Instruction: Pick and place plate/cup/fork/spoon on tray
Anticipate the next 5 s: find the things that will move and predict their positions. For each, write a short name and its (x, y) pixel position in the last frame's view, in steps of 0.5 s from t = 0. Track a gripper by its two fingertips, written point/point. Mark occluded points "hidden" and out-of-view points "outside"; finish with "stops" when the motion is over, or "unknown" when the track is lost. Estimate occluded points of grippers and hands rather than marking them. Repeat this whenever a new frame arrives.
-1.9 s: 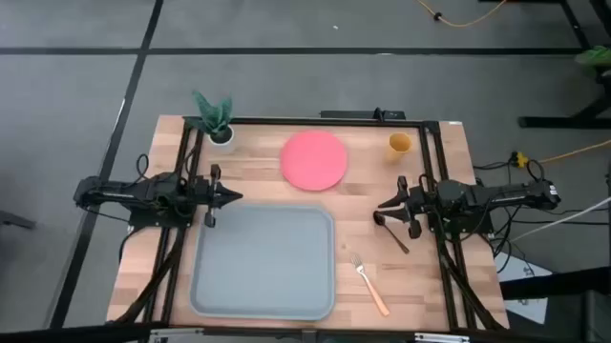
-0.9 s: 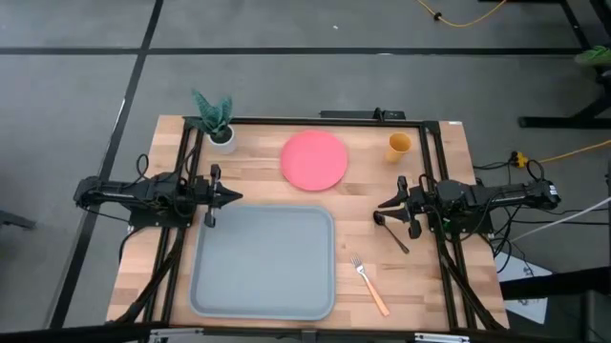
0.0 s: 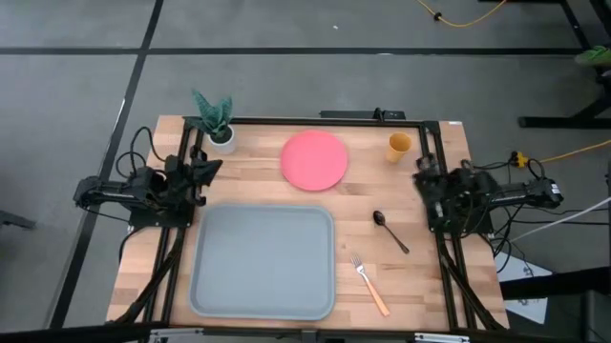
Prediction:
orange cup: (398, 147) (398, 147) (398, 147) (398, 147) (398, 147) (398, 147) (398, 147) hidden (330, 199) hidden hidden
robot's left gripper: (222, 161)/(222, 161) (231, 165)/(231, 165) stops
robot's right gripper: (417, 181)/(415, 174) (420, 105)/(427, 102) (401, 103)/(406, 100) (392, 137)/(397, 134) (394, 146)/(398, 144) (390, 147)/(394, 145) (393, 156)/(397, 153) (378, 156)/(379, 156) (335, 204)/(335, 204) (322, 238)/(322, 238) (314, 239)/(314, 239)

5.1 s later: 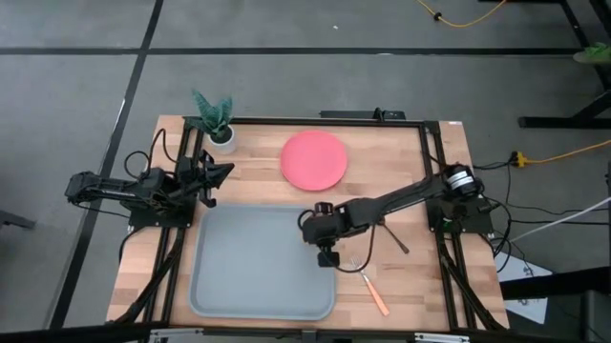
robot's right gripper: (314, 240)/(314, 240) (319, 242)/(319, 237) (320, 241)/(319, 237) (317, 237)/(317, 231) (313, 242)/(313, 231) (308, 246)/(308, 235) (315, 224)/(319, 213) (344, 157)/(350, 148) (357, 169)/(359, 159) (341, 189)/(339, 180) (333, 183)/(332, 175)

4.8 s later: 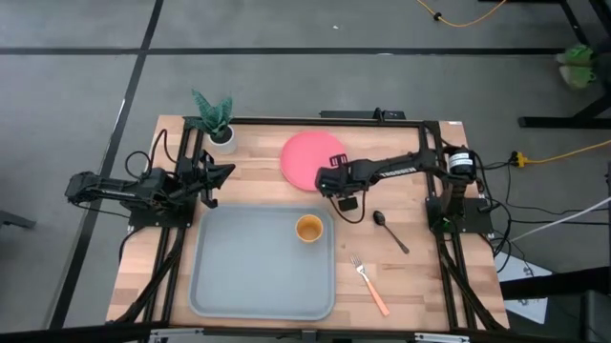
pink plate: (313, 160) (311, 157) (312, 152) (312, 149) (304, 147) (284, 159) (265, 201) (247, 242) (239, 269) (241, 272) (249, 264)
robot's left gripper: (235, 166)/(235, 166) (235, 166)/(235, 166) (235, 166)/(235, 166) (235, 166)/(235, 166) (235, 166)/(235, 166) (235, 166)/(235, 166) (230, 164)/(230, 164) (218, 159)/(218, 159) stops
robot's right gripper: (337, 186)/(336, 178) (332, 180)/(331, 171) (330, 177)/(329, 169) (329, 170)/(329, 169) (318, 168)/(318, 168) (307, 173)/(307, 173) (296, 225)/(296, 225) (274, 277)/(274, 277) (269, 291)/(269, 291) (269, 290)/(269, 290) (279, 282)/(279, 282)

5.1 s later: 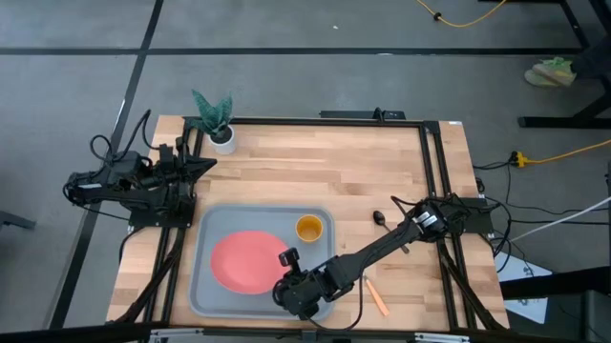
pink plate: (251, 262) (255, 265) (263, 256) stops
robot's right gripper: (281, 282)/(281, 282) (283, 286)/(282, 283) (285, 282)/(284, 279) (283, 283)/(282, 280) (283, 285)/(281, 279) (283, 284)/(281, 278) (295, 285)/(295, 279) (304, 274)/(305, 269) (301, 265)/(302, 263) (299, 274)/(300, 272) (295, 294)/(296, 291)

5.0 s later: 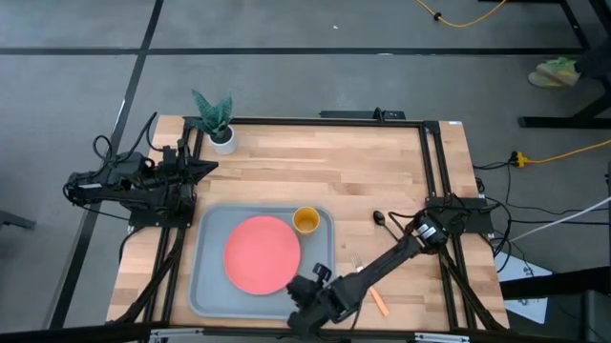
robot's left gripper: (219, 163)/(219, 163) (219, 164)/(219, 164) (219, 164)/(219, 164) (220, 166)/(220, 166) (221, 173)/(221, 173) (220, 169)/(220, 169) (220, 169)/(220, 169) (219, 162)/(219, 162) (225, 164)/(225, 164) (236, 182)/(236, 182) (256, 236)/(256, 236)
robot's right gripper: (295, 294)/(296, 291) (289, 287)/(290, 285) (297, 277)/(299, 275) (276, 289)/(277, 286) (294, 271)/(294, 268) (319, 247)/(320, 244) (332, 242)/(333, 239) (343, 230)/(343, 227) (360, 248)/(359, 245) (371, 236)/(370, 234) (371, 234)/(370, 231)

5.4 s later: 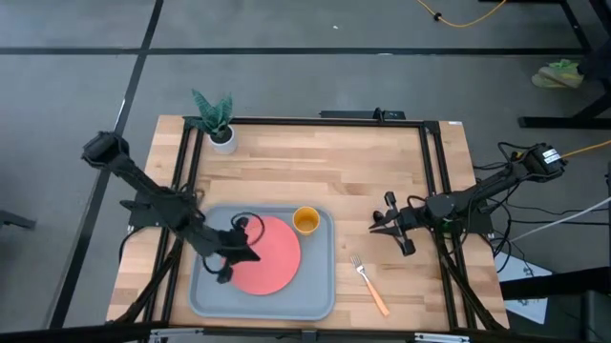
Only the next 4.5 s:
pink plate: (262, 255) (262, 255) (262, 255) (260, 258) (255, 263) (249, 261) (242, 256) (245, 262) stops
robot's left gripper: (260, 259)/(260, 259) (262, 260)/(262, 260) (262, 259)/(262, 259) (259, 262)/(259, 262) (252, 268)/(252, 268) (241, 261)/(241, 261) (243, 262)/(243, 262) (249, 270)/(249, 270) (263, 283)/(263, 283) (241, 255)/(241, 255)

